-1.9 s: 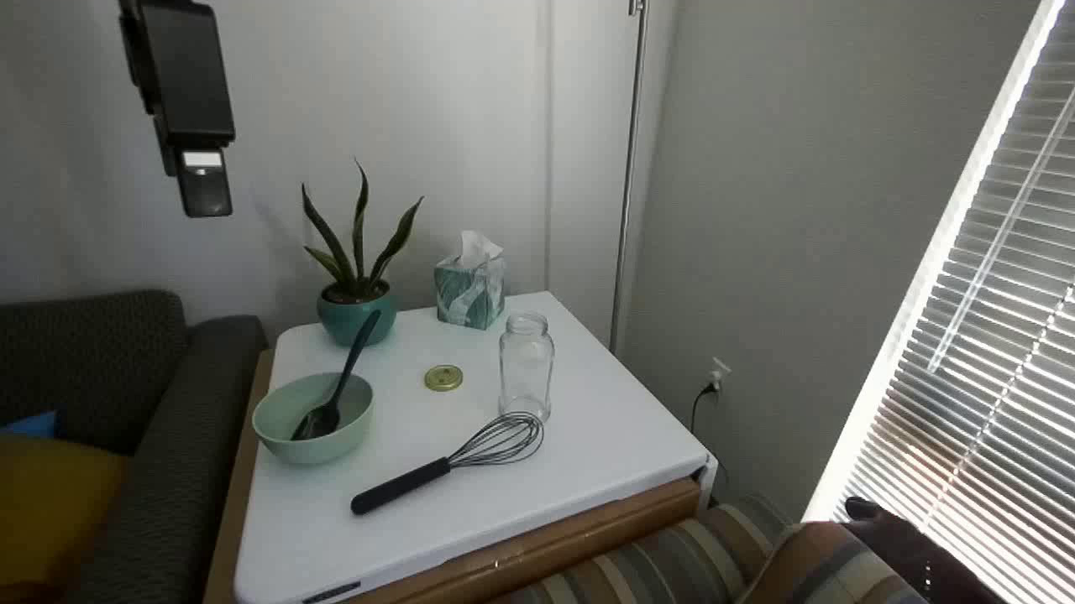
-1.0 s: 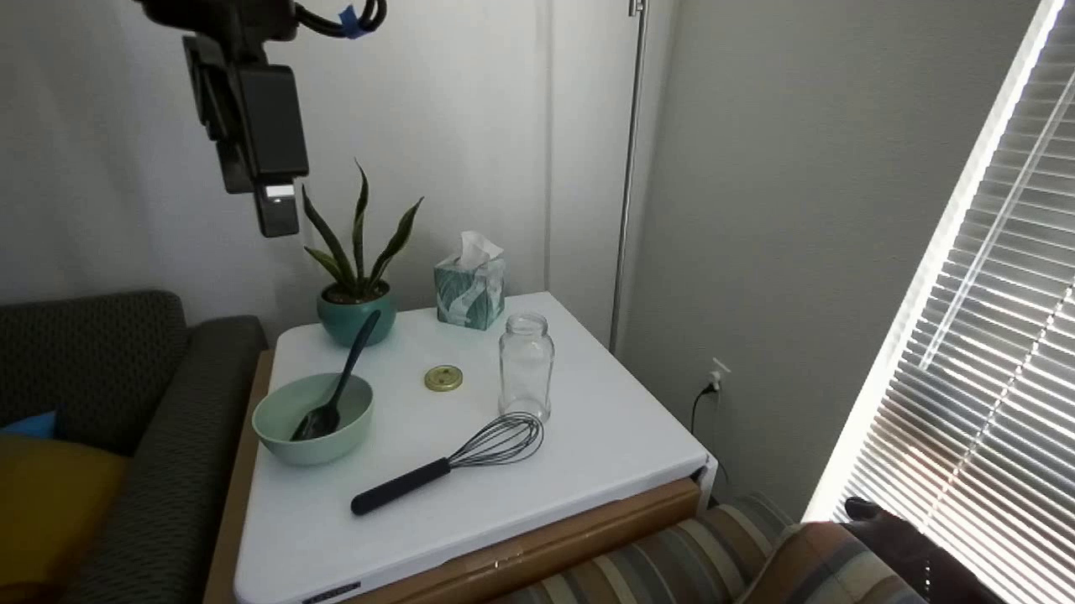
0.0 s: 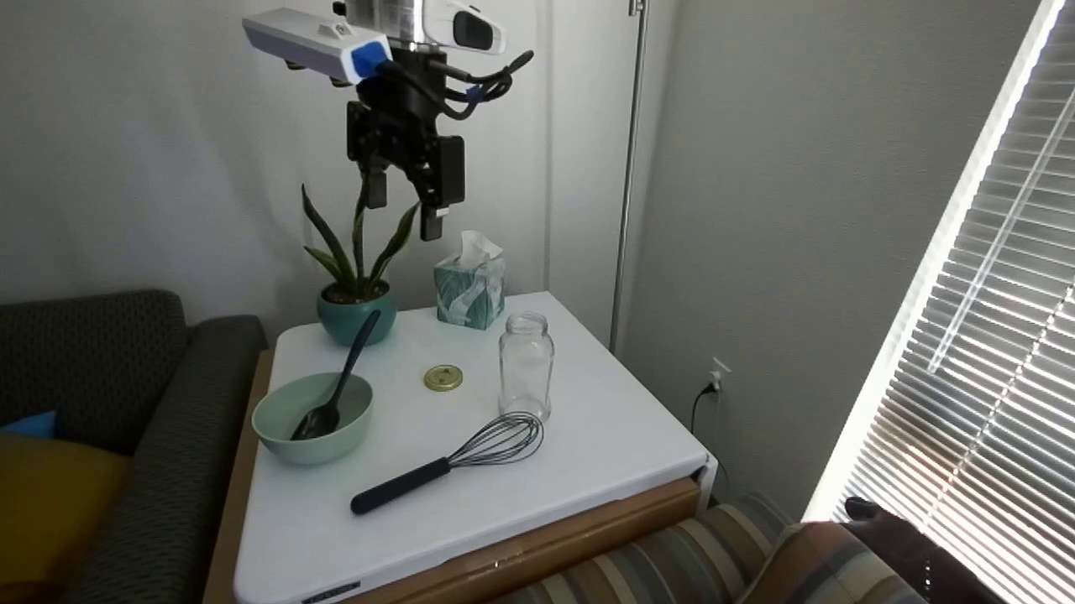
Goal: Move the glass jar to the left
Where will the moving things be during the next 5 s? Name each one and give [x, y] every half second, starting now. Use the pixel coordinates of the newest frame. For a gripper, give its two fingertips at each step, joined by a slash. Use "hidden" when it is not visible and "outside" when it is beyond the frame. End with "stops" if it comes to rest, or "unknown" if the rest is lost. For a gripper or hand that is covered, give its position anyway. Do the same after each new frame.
gripper: [433, 236]/[381, 208] [439, 239]/[388, 211] [501, 265]/[443, 250] [525, 285]/[471, 273] [538, 300]/[484, 290] [532, 310]/[478, 299] [524, 319]/[471, 311] [529, 305]/[475, 301] [538, 343]/[484, 337] [526, 345]/[491, 341] [507, 347]/[497, 346]

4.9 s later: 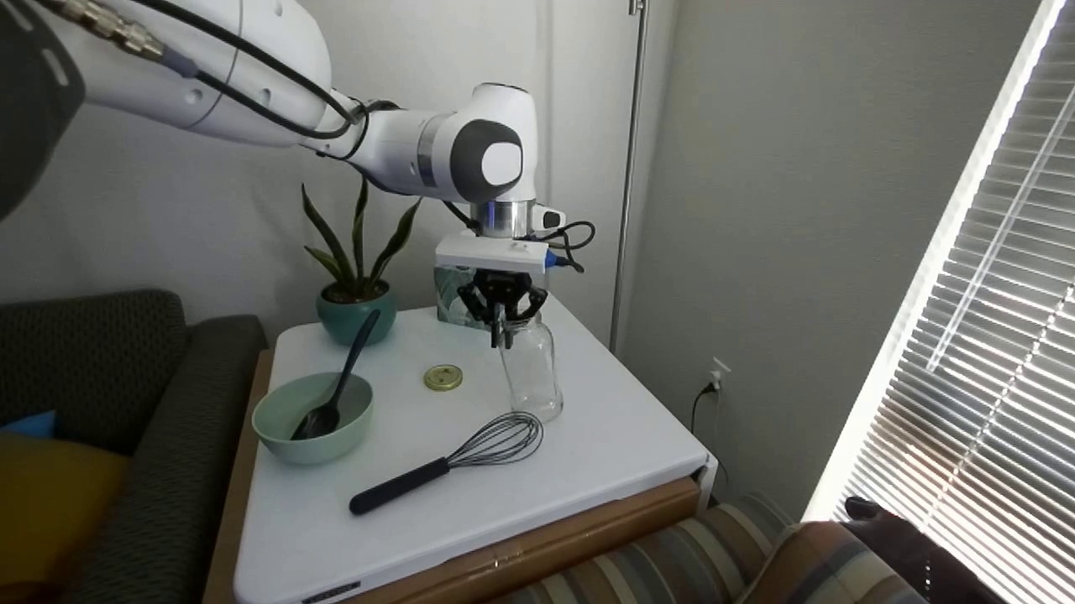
clear glass jar: [529, 367] [501, 359] [469, 357] [440, 359] [423, 362] [437, 360] [468, 358] [490, 364] [481, 362] [471, 360] [468, 358]
gripper: [509, 346]/[498, 345] [488, 343]/[478, 343] [447, 338]/[437, 338] [425, 339]/[416, 340] [406, 344]/[399, 345] [425, 337]/[417, 339] [451, 341]/[443, 343] [474, 347]/[465, 349] [472, 348]/[463, 350] [461, 345]/[453, 347] [449, 341]/[440, 343]

